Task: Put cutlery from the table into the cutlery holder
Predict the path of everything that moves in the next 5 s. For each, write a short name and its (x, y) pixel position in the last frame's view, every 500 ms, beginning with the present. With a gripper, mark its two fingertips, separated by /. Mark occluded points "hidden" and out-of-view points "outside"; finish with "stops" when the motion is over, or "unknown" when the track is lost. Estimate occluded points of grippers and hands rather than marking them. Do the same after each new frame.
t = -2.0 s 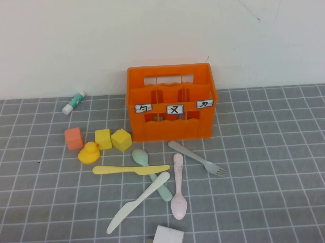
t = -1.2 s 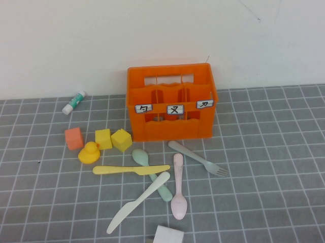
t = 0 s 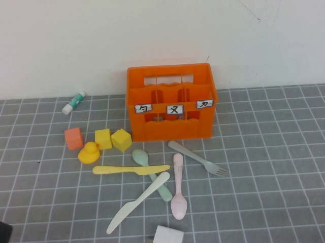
white plastic knife: (138, 202) (138, 202) (138, 202) (138, 202) (138, 202) (138, 202) (138, 202) (138, 196) (144, 135) (148, 68) (153, 60)
robot's left gripper: (3, 228)/(3, 228) (19, 214)/(19, 214) (46, 174)/(47, 175) (115, 188)/(124, 199) (140, 188)/(155, 206) (142, 189)/(155, 202) (145, 193)/(155, 202) (144, 199)/(148, 203) (155, 124)/(161, 127) (141, 58)/(149, 60) (148, 57)/(155, 57)

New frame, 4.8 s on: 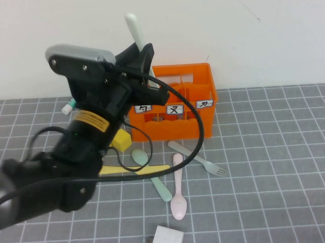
white plastic knife: (144, 57) (167, 64) (170, 53) (176, 53) (198, 61) (203, 86) (204, 92) stops
robot's left gripper: (141, 49)/(147, 50) (164, 57)/(170, 57) (169, 46)/(175, 47) (176, 47)/(182, 48) (198, 53)/(204, 54) (197, 56)/(212, 60) (166, 41)/(166, 42) (114, 137)/(114, 137) (121, 213)/(121, 213) (121, 196)/(121, 196) (117, 164)/(121, 169)

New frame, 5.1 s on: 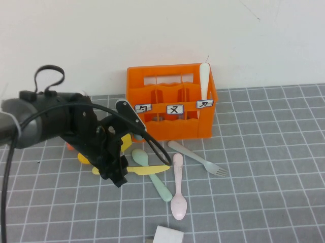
yellow plastic knife: (132, 170) (132, 170) (127, 174) (131, 185) (154, 159) (194, 105) (190, 47) (191, 58) (212, 70) (203, 82) (199, 61)
robot's left gripper: (116, 161)/(123, 172) (117, 160)/(125, 173) (117, 170)/(122, 177) (116, 195)/(119, 199) (143, 166)/(147, 169) (187, 117)/(191, 121) (177, 67)/(183, 69) (182, 73)/(188, 76) (201, 82)/(206, 85) (206, 109)/(210, 113) (168, 45)/(174, 46)

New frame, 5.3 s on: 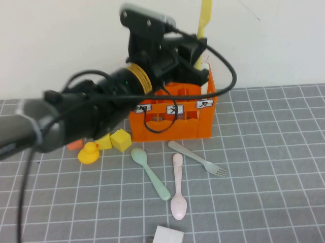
yellow plastic knife: (201, 34) (195, 57) (191, 86) (190, 93) stops
robot's left gripper: (196, 42)/(201, 44) (194, 62)/(199, 63) (190, 70)/(204, 73) (191, 50)/(191, 50) (128, 107)/(128, 107) (63, 153)/(63, 153) (13, 219)/(13, 219) outside outside stops

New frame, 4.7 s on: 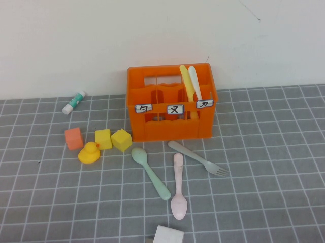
robot's right gripper: outside outside outside outside outside outside (256, 172)/(256, 172) (189, 176)/(190, 176) (147, 185)/(160, 172) (146, 177)/(158, 165) (149, 181)/(157, 174)

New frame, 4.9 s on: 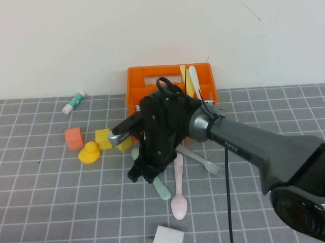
green plastic spoon: (150, 173) (146, 179) (142, 185) (142, 186) (137, 187) (119, 183) (101, 172) (110, 127) (135, 78) (159, 46) (137, 47)
robot's right gripper: (148, 180)/(158, 171) (143, 185)/(146, 181) (134, 178)/(137, 174) (139, 197)/(145, 177) (143, 199)/(146, 191) (133, 197)/(136, 191) (100, 181)/(104, 175) (105, 144)/(111, 139) (127, 86)/(135, 82) (154, 60)/(161, 58) (133, 60)/(140, 58)

